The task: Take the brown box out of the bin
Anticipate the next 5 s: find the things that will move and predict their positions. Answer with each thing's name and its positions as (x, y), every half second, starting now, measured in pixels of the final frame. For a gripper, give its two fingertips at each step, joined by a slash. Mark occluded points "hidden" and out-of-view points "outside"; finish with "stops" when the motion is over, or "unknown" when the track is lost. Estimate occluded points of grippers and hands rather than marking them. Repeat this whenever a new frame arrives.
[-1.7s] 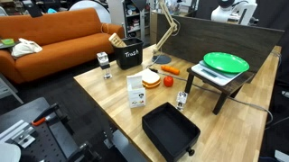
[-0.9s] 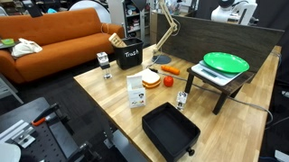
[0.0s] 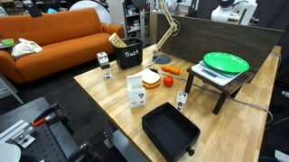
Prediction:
gripper: (39, 16)/(40, 15) (39, 16)/(40, 15) (49, 17)/(48, 16) (64, 16)/(60, 16) (64, 16)/(60, 16) (78, 9)/(71, 11) (97, 7)/(87, 9) (99, 8)/(88, 9) (101, 9)/(91, 10) (109, 18)/(98, 18) (110, 21)/(100, 20)

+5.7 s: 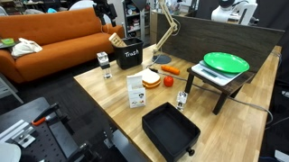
brown cardboard box: (119, 43) (119, 43) (119, 43) (119, 43) (119, 43) (120, 44) (119, 44) (118, 38) (116, 32) (112, 31) (108, 43)
gripper: (114, 26)/(104, 25) (118, 37)/(110, 34) (119, 40)/(111, 37) (121, 42)/(112, 39) (123, 42)/(116, 39) (121, 43)/(119, 42) (119, 41)/(119, 41) (119, 36)/(119, 36) (117, 28)/(117, 28) (112, 24)/(112, 24) (107, 37)/(107, 37)

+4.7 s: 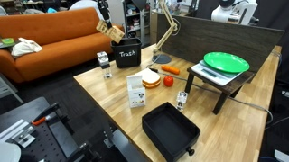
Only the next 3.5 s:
brown cardboard box: (111, 31) (106, 48) (99, 63) (95, 69) (93, 71) (92, 74) (93, 81) (93, 81)
gripper: (110, 27)/(110, 27) (105, 44)/(105, 44) (97, 58)/(97, 58) (91, 65)/(91, 65) (88, 66)/(88, 66) (87, 67)/(87, 67) (82, 69)/(89, 64) (82, 65)/(94, 55)

